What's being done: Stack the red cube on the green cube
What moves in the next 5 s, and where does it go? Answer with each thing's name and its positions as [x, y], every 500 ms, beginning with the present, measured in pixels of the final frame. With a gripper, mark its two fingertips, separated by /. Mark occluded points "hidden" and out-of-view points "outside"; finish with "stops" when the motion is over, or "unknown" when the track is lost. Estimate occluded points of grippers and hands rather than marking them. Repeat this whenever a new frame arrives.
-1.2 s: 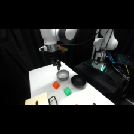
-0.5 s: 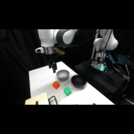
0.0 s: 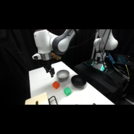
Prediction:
red cube: [56, 85] [56, 85] [56, 85] [56, 85] [56, 85] [56, 85] [55, 85] [55, 85] [57, 84] [61, 83] [64, 85]
gripper: [48, 72]/[52, 77] [47, 76]/[52, 80] [49, 79]/[54, 83] [51, 81]/[56, 85] [53, 82]/[58, 86] [54, 82]/[59, 86] [54, 84]/[57, 86] [55, 84]/[57, 86] [56, 83]/[58, 85] [60, 82]/[63, 84] [64, 84]/[67, 86]

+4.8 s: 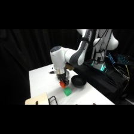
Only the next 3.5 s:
red cube: [63, 84] [65, 86] [67, 87] [68, 89] stops
gripper: [62, 83]/[65, 85] [66, 85]/[69, 88] [66, 87]/[70, 90] [67, 87]/[70, 90] [66, 87]/[71, 91] [64, 85]/[71, 91] [64, 84]/[71, 90] [70, 79]/[78, 85]

